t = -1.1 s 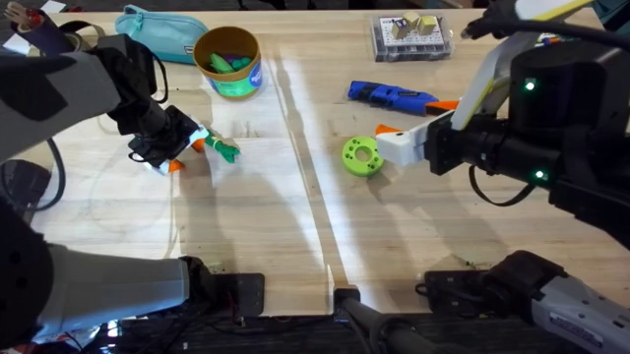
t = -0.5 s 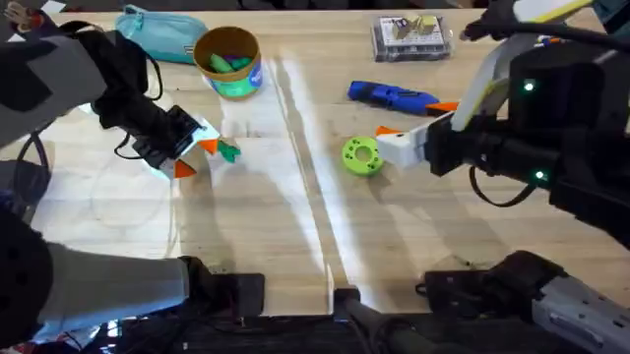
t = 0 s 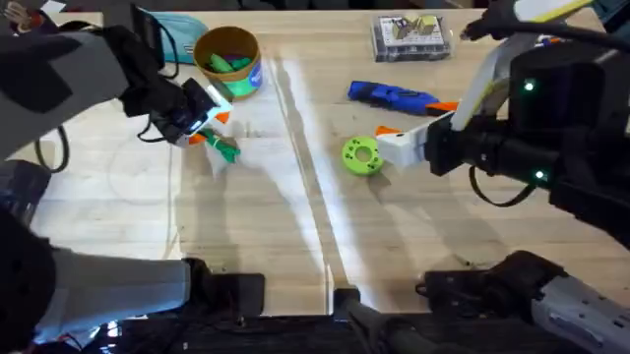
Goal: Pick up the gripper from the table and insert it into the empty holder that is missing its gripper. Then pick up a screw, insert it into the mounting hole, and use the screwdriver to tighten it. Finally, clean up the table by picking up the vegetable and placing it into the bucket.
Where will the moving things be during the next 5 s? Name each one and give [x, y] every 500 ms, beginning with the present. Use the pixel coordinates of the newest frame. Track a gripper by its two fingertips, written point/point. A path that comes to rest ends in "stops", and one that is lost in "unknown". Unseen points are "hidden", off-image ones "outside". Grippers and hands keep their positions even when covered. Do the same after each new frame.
green toy vegetable: [223, 148] [224, 150] [210, 116] [208, 85] [219, 74] [229, 62] stops
left gripper: [206, 139]/[225, 123] [212, 146]/[227, 137] [200, 112]/[213, 106] [191, 80]/[212, 69] [189, 67]/[225, 49] [186, 54]/[238, 29] [172, 71]/[236, 57] [167, 82]/[234, 72] [163, 86]/[233, 77] [155, 90]/[231, 85] [147, 95]/[229, 92]
right gripper: [378, 128]/[426, 105] [378, 128]/[426, 105] [378, 126]/[427, 103] [382, 125]/[431, 102] [388, 125]/[438, 102] [394, 125]/[446, 101] [404, 114]/[458, 89] [407, 112]/[461, 88] [413, 112]/[467, 90] [424, 112]/[477, 93] [435, 111]/[487, 97]

